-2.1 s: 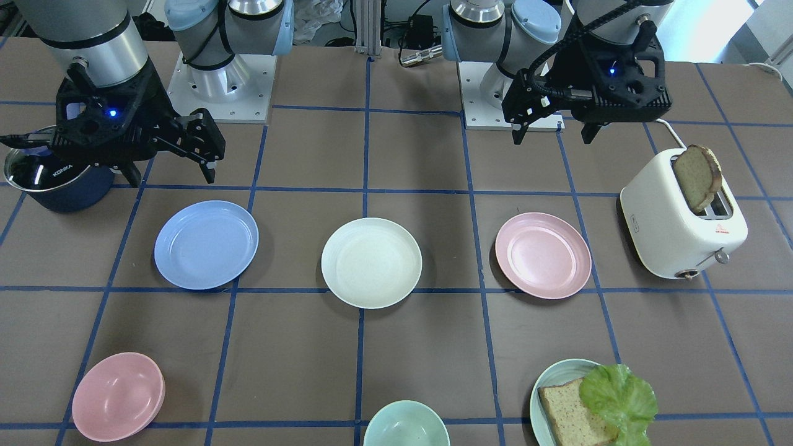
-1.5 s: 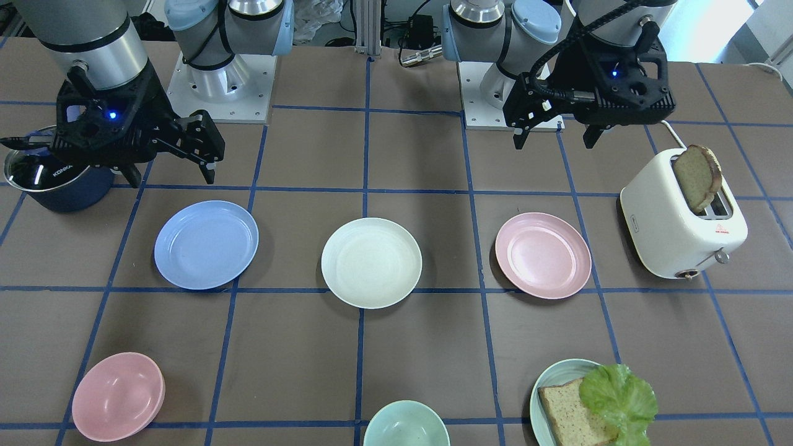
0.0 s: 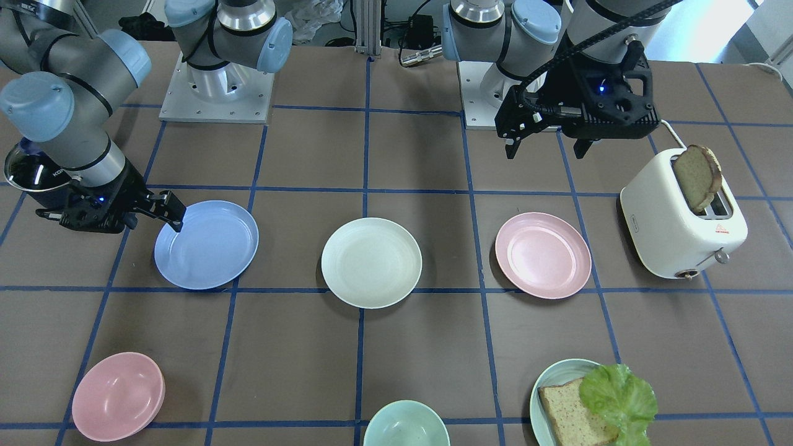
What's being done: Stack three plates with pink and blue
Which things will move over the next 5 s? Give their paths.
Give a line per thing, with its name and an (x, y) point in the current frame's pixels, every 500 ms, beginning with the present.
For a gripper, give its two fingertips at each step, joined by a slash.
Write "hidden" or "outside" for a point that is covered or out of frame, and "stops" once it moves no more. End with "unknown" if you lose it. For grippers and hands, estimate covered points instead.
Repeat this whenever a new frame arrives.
robot's left gripper: (572, 157)/(510, 158) (557, 166)/(495, 166) (529, 179)/(471, 177) (519, 194)/(466, 193) (523, 202)/(474, 203) (526, 218)/(480, 220) (522, 232)/(482, 235) (511, 249)/(484, 251) (507, 256)/(485, 257) (504, 257)/(498, 257) (512, 256)/(511, 256)
robot's right gripper: (181, 231)/(141, 228) (181, 236)/(144, 235) (183, 238)/(151, 238) (182, 239)/(154, 240) (176, 240)/(158, 241) (171, 242)/(169, 242) (171, 242)/(169, 242) (161, 246)/(159, 246) stops

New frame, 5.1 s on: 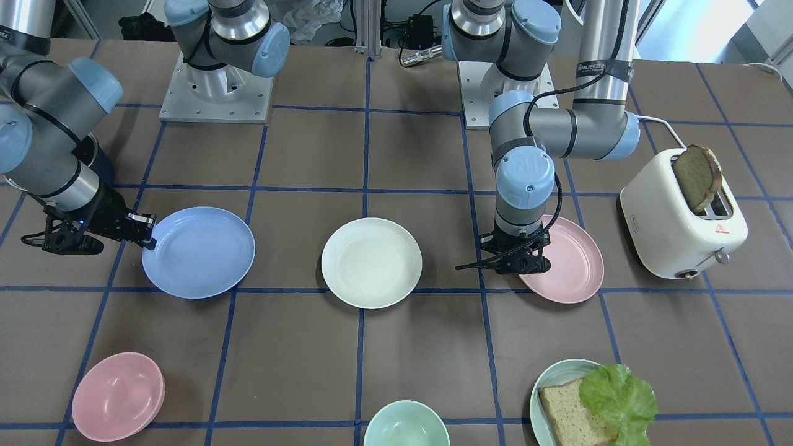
pink plate: (555, 259) (539, 263) (513, 265) (465, 263) (416, 260) (380, 256) (376, 251) (374, 250) (373, 252) stops
robot's left gripper: (513, 256)/(511, 256) (504, 256)/(502, 256) (463, 257)/(461, 257) (404, 251)/(402, 251) (361, 250)/(359, 250) (333, 248)/(331, 248) (331, 245)/(329, 245) (328, 248)/(327, 248) (326, 251)/(324, 251) stops

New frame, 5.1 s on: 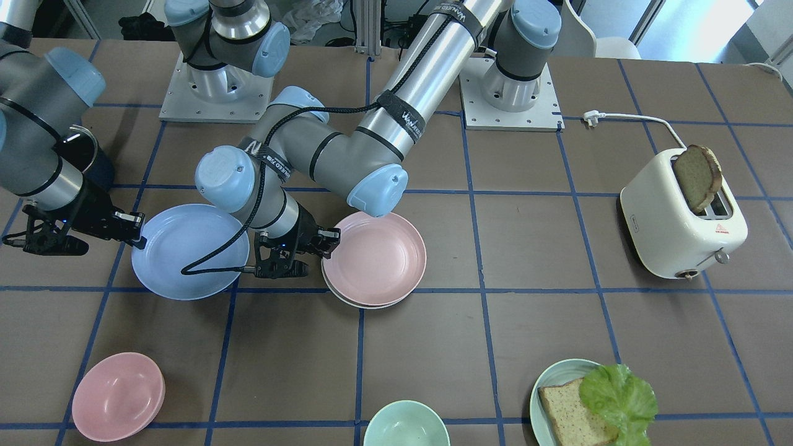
blue plate: (190, 251) (195, 249) (201, 247) (230, 251) (266, 258) (310, 259) (330, 256) (350, 253) (362, 253) (367, 256) (372, 259)
robot's left gripper: (330, 256)/(328, 256) (333, 255)/(320, 256) (350, 243)/(304, 248) (398, 228)/(344, 232) (479, 202)/(421, 204) (530, 178)/(471, 178) (563, 156)/(501, 154) (569, 136)/(506, 134) (573, 132)/(510, 130) (584, 135)/(521, 135) (584, 136)/(522, 136)
robot's right gripper: (145, 245)/(142, 245) (145, 245)/(143, 245) (151, 238)/(149, 238) (181, 238)/(179, 238) (217, 241)/(215, 241) (273, 237)/(271, 237) (317, 232)/(315, 231) (315, 233)/(313, 232) (326, 232)/(323, 232) (331, 240)/(308, 236) (275, 253)/(225, 249)

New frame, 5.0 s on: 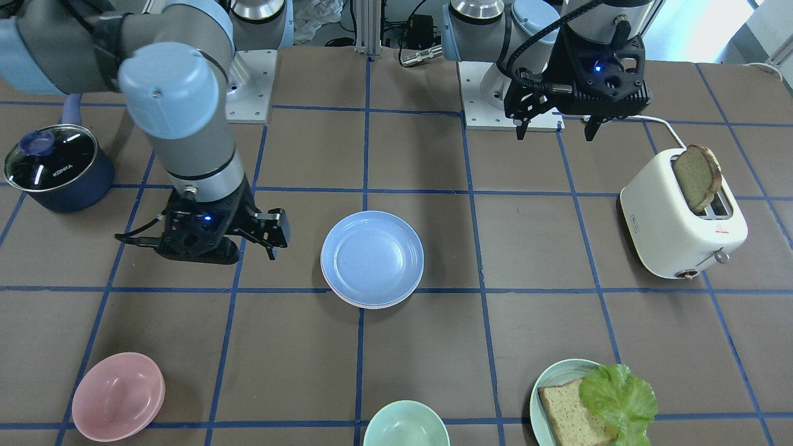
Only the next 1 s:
robot's right gripper: (279, 253)/(229, 249) (226, 223)/(166, 221) (221, 195)/(154, 192)

